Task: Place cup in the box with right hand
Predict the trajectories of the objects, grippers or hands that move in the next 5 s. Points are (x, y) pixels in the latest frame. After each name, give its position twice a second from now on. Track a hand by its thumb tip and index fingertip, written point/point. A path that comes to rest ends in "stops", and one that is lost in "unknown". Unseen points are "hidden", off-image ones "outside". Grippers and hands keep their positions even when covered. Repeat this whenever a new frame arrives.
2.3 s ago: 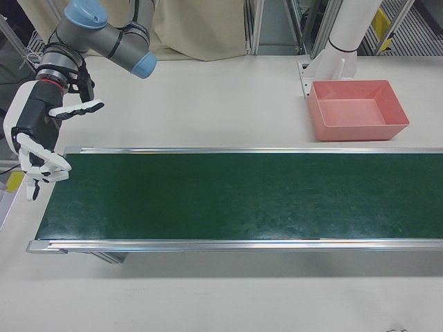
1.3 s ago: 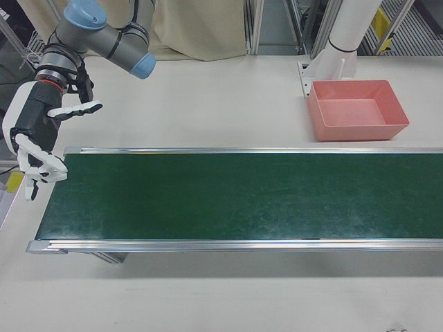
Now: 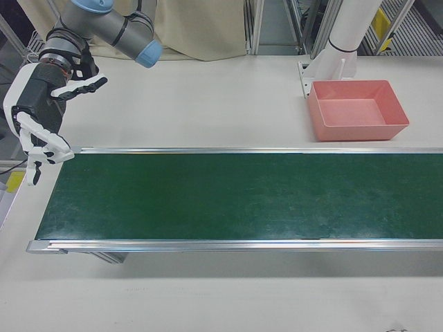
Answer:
five-fingered robot hand: (107, 80)/(71, 153) (104, 61)/(66, 131) (103, 44)/(61, 111) (106, 40)/(67, 104) (108, 38)/(68, 101) (111, 34)/(70, 96) (114, 28)/(75, 91) (115, 29)/(76, 92) (116, 30)/(77, 93) (117, 28)/(79, 91) (140, 34)/(112, 95)

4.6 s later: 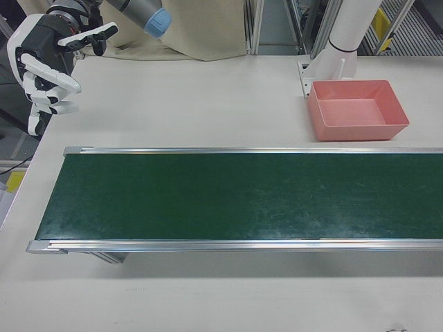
blue plastic cup: hidden hidden hidden hidden hidden hidden hidden hidden (440, 185) (433, 182) (422, 182)
five-fingered robot hand: (117, 28)/(80, 90) (147, 36)/(123, 96) (223, 82)/(217, 147) (287, 109)/(286, 170) (337, 137)/(338, 189) (361, 159)/(359, 205) (343, 154)/(339, 205) (324, 148)/(319, 205) (317, 145)/(312, 203) (329, 144)/(326, 199) (329, 150)/(325, 204)

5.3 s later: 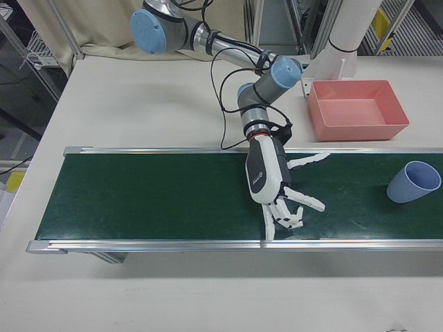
blue plastic cup: (414, 182) (399, 182) (385, 182) (370, 182) (355, 181) (340, 181) (328, 181) (317, 180) (312, 175) (310, 167) (339, 120)
five-fingered robot hand: (330, 154)/(324, 208) (330, 153)/(325, 207) (330, 153)/(326, 206) (329, 153)/(326, 205) (328, 154)/(325, 205) (328, 154)/(324, 204) (328, 154)/(323, 205) (328, 154)/(323, 206) (321, 151)/(324, 202) (312, 146)/(326, 194) (337, 104)/(359, 144)

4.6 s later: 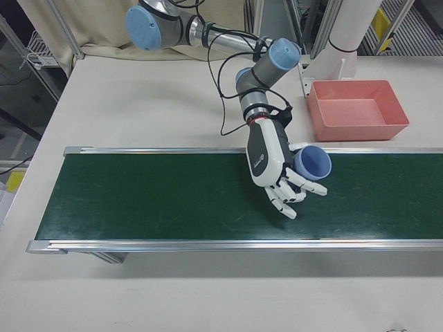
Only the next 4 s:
blue plastic cup: (309, 165) (349, 104) (384, 51) (378, 61) (371, 72) (364, 83) (354, 97) (349, 101) (348, 98)
five-fingered robot hand: (309, 145)/(326, 192) (347, 90)/(371, 128) (380, 41)/(410, 71) (380, 45)/(400, 79) (380, 49)/(391, 88) (379, 48)/(384, 92) (377, 33)/(386, 79) (342, 37)/(350, 84) (285, 56)/(289, 100)

